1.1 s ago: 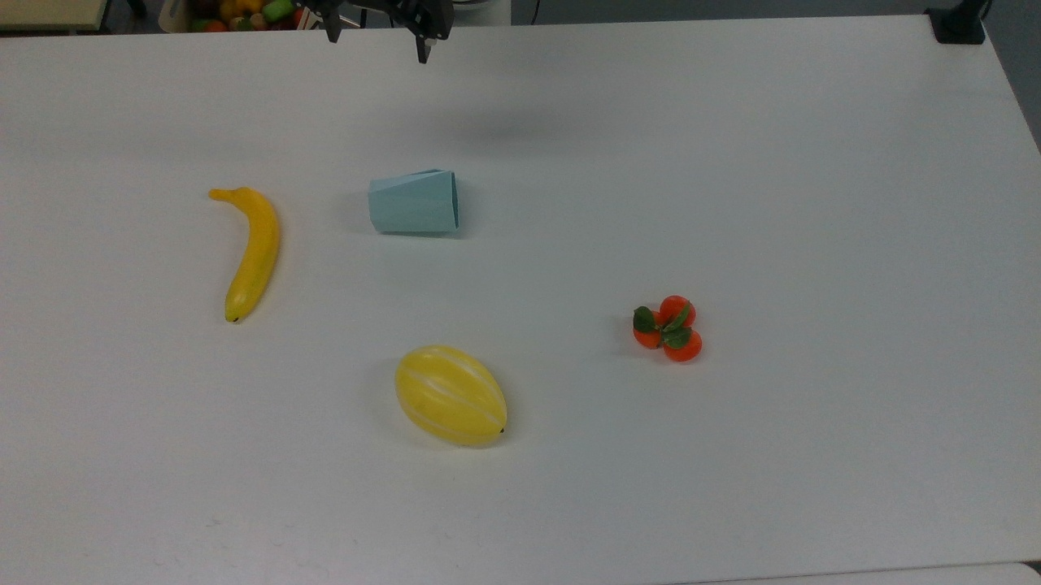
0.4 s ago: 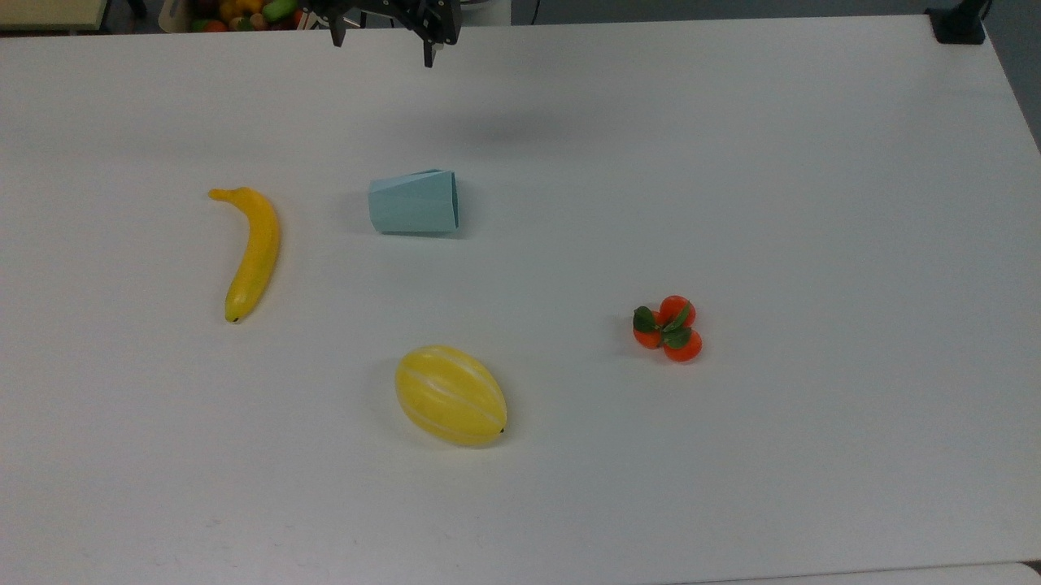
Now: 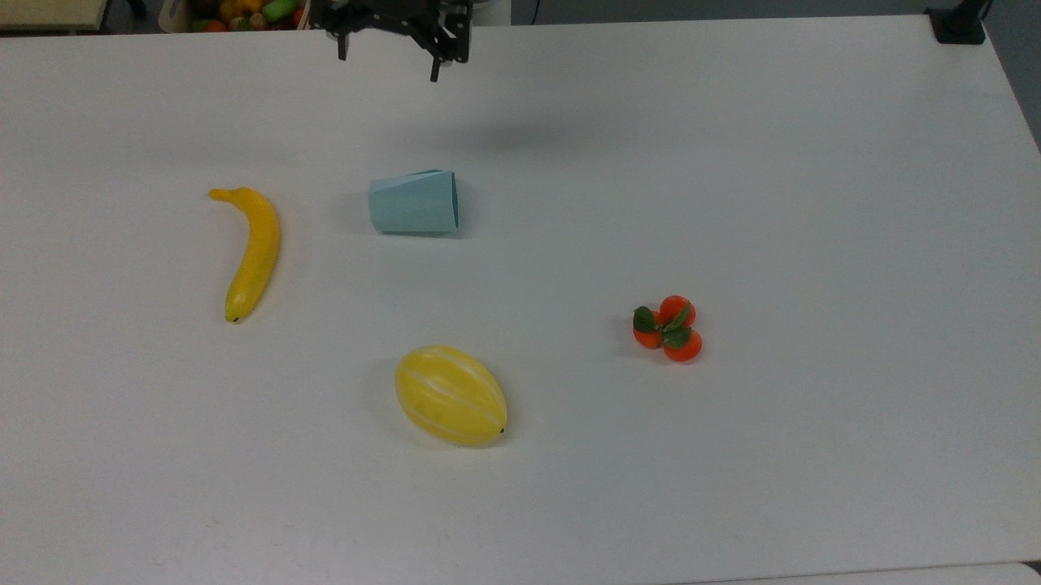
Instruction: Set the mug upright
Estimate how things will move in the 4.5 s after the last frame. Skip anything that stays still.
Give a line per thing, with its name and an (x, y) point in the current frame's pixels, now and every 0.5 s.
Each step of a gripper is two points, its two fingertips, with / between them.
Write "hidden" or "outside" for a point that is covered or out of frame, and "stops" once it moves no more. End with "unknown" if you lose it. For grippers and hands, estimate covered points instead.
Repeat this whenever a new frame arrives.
teal faceted mug: (413, 201) (413, 201) (413, 201) (396, 203) (415, 190) (417, 186) (417, 198) (417, 220) (433, 239) (434, 253)
gripper: (349, 55)/(430, 76) (372, 109)/(446, 128) (391, 175)/(455, 194) (397, 195)/(428, 204) (389, 195)/(400, 198) (382, 180)/(385, 181) (379, 205)/(382, 206) (375, 226)/(378, 227) (388, 238)/(393, 240) (362, 219)/(420, 241)

